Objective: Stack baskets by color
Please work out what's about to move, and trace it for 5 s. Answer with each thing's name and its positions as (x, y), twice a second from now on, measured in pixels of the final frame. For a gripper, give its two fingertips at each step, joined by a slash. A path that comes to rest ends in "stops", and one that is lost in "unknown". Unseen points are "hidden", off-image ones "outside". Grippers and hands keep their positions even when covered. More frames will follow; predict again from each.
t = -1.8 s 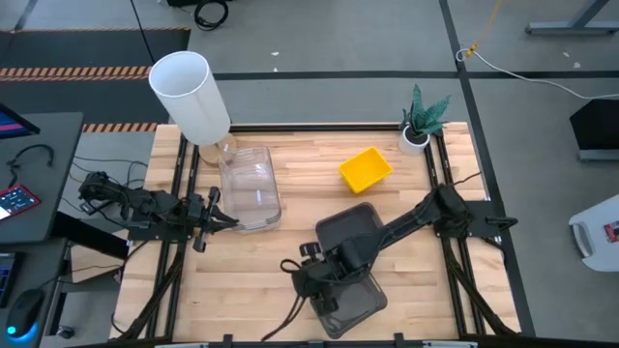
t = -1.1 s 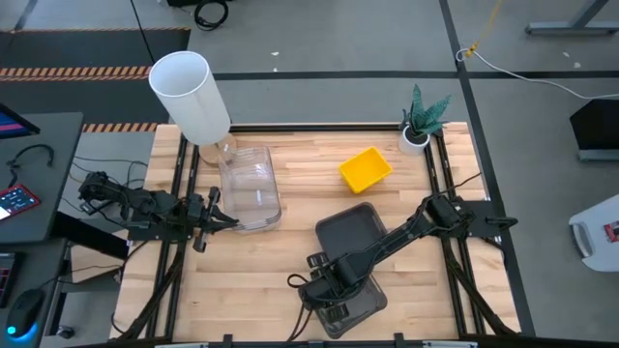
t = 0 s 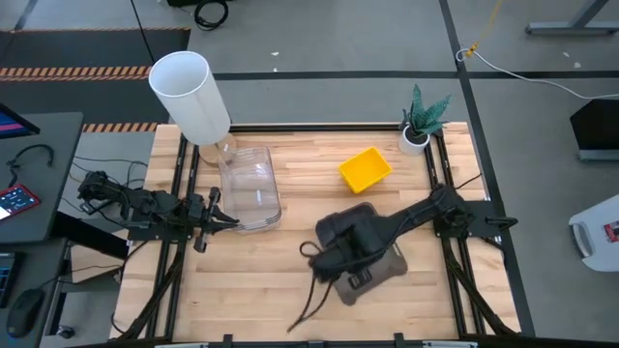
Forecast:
dark gray basket: (368, 268) (366, 230) (362, 221) (358, 230) (354, 237) stops
robot's right gripper: (336, 255)/(336, 255) (339, 212)/(339, 212) (333, 218)/(333, 218) (329, 225)/(328, 224) (326, 228)/(326, 226) (333, 229)/(330, 222) (336, 221)/(335, 214) (332, 219)/(331, 212) (344, 211)/(344, 206) (364, 194)/(364, 189) (384, 186)/(383, 182)

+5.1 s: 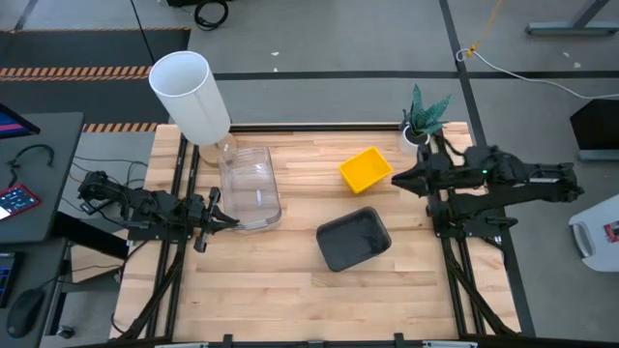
robot's right gripper: (390, 184)/(389, 180) (413, 167)/(413, 167) (446, 139)/(446, 139) (476, 136)/(476, 136) (448, 149)/(448, 149) (430, 160)/(430, 160) (418, 167)/(418, 167) (405, 175)/(405, 175) (399, 172)/(399, 172) stops

